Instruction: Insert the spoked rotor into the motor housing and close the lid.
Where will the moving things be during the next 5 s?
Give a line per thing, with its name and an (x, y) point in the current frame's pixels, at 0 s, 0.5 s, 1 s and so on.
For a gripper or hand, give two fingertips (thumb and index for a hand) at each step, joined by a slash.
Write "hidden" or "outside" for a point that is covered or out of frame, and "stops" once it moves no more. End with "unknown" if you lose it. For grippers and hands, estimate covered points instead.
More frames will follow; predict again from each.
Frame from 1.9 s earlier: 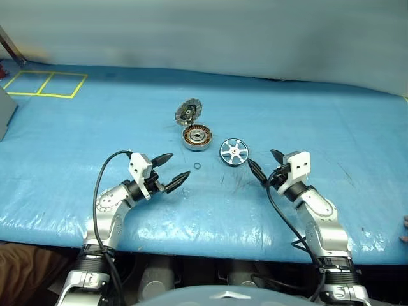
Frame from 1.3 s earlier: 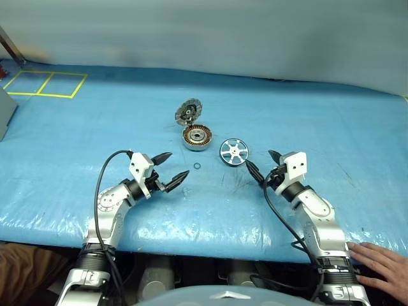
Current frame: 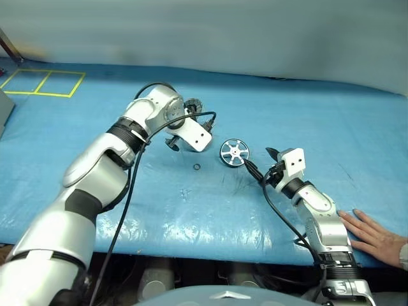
motor housing with copper coils: (197, 137) (197, 137) (198, 137) (198, 138) (184, 141) (184, 168) (182, 177) stops
round motor lid: (189, 112) (190, 112) (191, 113) (191, 113) (177, 117) (178, 140) (178, 148) stops
left gripper: (177, 150)/(208, 126) (179, 151)/(209, 128) (183, 152)/(210, 130) (186, 150)/(209, 130) (171, 152)/(194, 133) (171, 178)/(193, 158) (169, 186)/(191, 167) (165, 192)/(187, 166) (164, 197)/(179, 165) (186, 202)/(183, 178) (179, 192)/(168, 173)
right gripper: (244, 159)/(266, 148) (243, 159)/(266, 147) (243, 158)/(265, 147) (243, 158)/(265, 147) (244, 157)/(267, 147) (245, 156)/(268, 146) (245, 155)/(269, 146) (242, 157)/(266, 147) (235, 164)/(256, 151) (225, 175)/(244, 161) (216, 182)/(233, 167)
human hand: (351, 242)/(340, 218) (354, 239)/(340, 219) (357, 236)/(341, 220) (344, 201)/(342, 188) (342, 192)/(343, 178) (341, 190)/(340, 176) (341, 189)/(339, 176) (341, 189)/(339, 175) (341, 189)/(339, 175) (346, 187)/(339, 176) (347, 189)/(339, 177)

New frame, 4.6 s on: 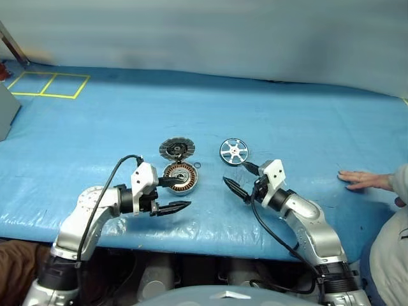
small ring washer: (197, 165) (197, 165) (196, 165) (196, 166) (196, 166) hidden hidden hidden (230, 221) (231, 215) (231, 207)
left gripper: (191, 203)/(184, 181) (175, 189)/(164, 171) (176, 188)/(164, 170) (176, 188)/(165, 169) (177, 187)/(166, 168) (179, 186)/(168, 168) (180, 185)/(169, 167) (182, 187)/(172, 168) (184, 189)/(174, 170) (184, 191)/(175, 172) (184, 193)/(175, 174)
right gripper: (223, 177)/(241, 163) (214, 184)/(231, 168) (201, 177)/(217, 161) (194, 174)/(210, 157) (199, 175)/(216, 159) (213, 178)/(230, 164) (227, 182)/(245, 168) (230, 197)/(246, 179) (229, 215)/(242, 193) (227, 215)/(237, 197) (228, 209)/(234, 196)
human hand: (347, 187)/(339, 177) (347, 189)/(339, 177) (272, 147)/(265, 137) (217, 152)/(206, 154) (209, 172)/(194, 174) (211, 195)/(200, 191) (214, 217)/(205, 208) outside outside outside outside

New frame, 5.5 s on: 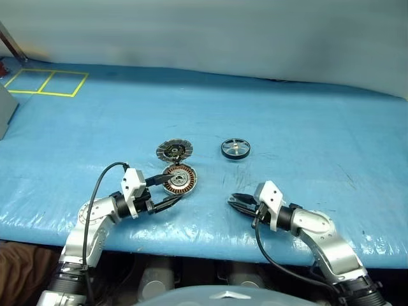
small ring washer: (231, 200) (208, 174) (183, 175) (180, 177) stops
left gripper: (184, 195)/(175, 175) (180, 198)/(172, 177) (172, 199)/(163, 180) stops
right gripper: (228, 202)/(231, 194) (205, 178)/(209, 170) (181, 179)/(184, 171) (177, 180)/(181, 173) (175, 181)/(179, 173) (175, 181)/(178, 173) (174, 184)/(180, 169) (173, 179)/(179, 166) (177, 175)/(178, 173) stops
human hand: outside outside outside (390, 300)/(391, 294) (393, 298)/(398, 288) outside outside outside outside outside outside

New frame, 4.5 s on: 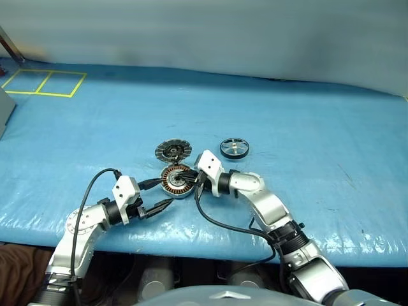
spoked rotor: (235, 149) (235, 149) (233, 149) (234, 149) (234, 149) (234, 149) (234, 151) (235, 151) (235, 151) (232, 153) (214, 162)
right gripper: (177, 175)/(178, 173) (176, 175)/(177, 173) (174, 175)/(176, 173) (179, 172)/(181, 170) (201, 161)/(204, 157) (228, 149)/(235, 139) (234, 152)/(242, 142) (239, 154)/(247, 146) (240, 157)/(247, 150) (238, 157)/(240, 153) (219, 168)/(221, 165)

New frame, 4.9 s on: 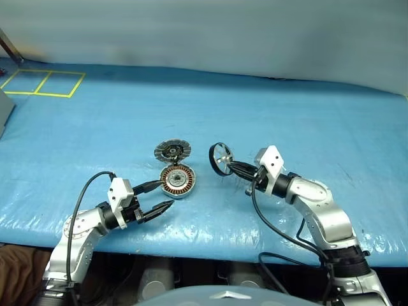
spoked rotor: (221, 159) (183, 175) (181, 176) (179, 177) stops
left gripper: (174, 201)/(164, 182) (173, 205)/(163, 185) (173, 205)/(163, 185) (173, 205)/(163, 185) (173, 205)/(163, 185) (170, 200)/(159, 181) (167, 195)/(155, 176) (163, 186)/(150, 169) (150, 164)/(144, 156) (159, 138)/(157, 136) (181, 147)/(180, 145)
right gripper: (226, 165)/(228, 162) (191, 179)/(193, 175) (190, 183)/(193, 173) (190, 186)/(193, 170) (188, 191)/(194, 166) (179, 186)/(188, 165) (178, 176)/(181, 170) (182, 170)/(183, 167) (204, 169)/(205, 167) (217, 170)/(219, 168) (219, 172)/(221, 170)

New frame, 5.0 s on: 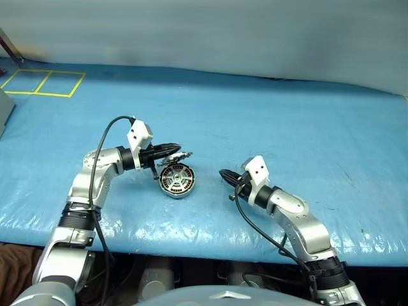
round motor lid: (175, 157) (178, 174) (178, 177) (178, 177) (177, 177) (176, 176) stops
left gripper: (181, 147)/(180, 145) (180, 171)/(179, 168) (170, 176)/(169, 174) (167, 191)/(165, 188) (167, 198)/(166, 196) (167, 200)/(165, 199) (165, 201)/(164, 199) stops
right gripper: (219, 172)/(221, 170) (219, 171)/(220, 169) (203, 171)/(204, 168) (181, 186)/(192, 164) (170, 189)/(183, 164) (170, 185)/(183, 164) (172, 179)/(181, 165) (169, 180)/(179, 163) (164, 184)/(178, 159) (165, 182)/(177, 162) (165, 181)/(176, 162)

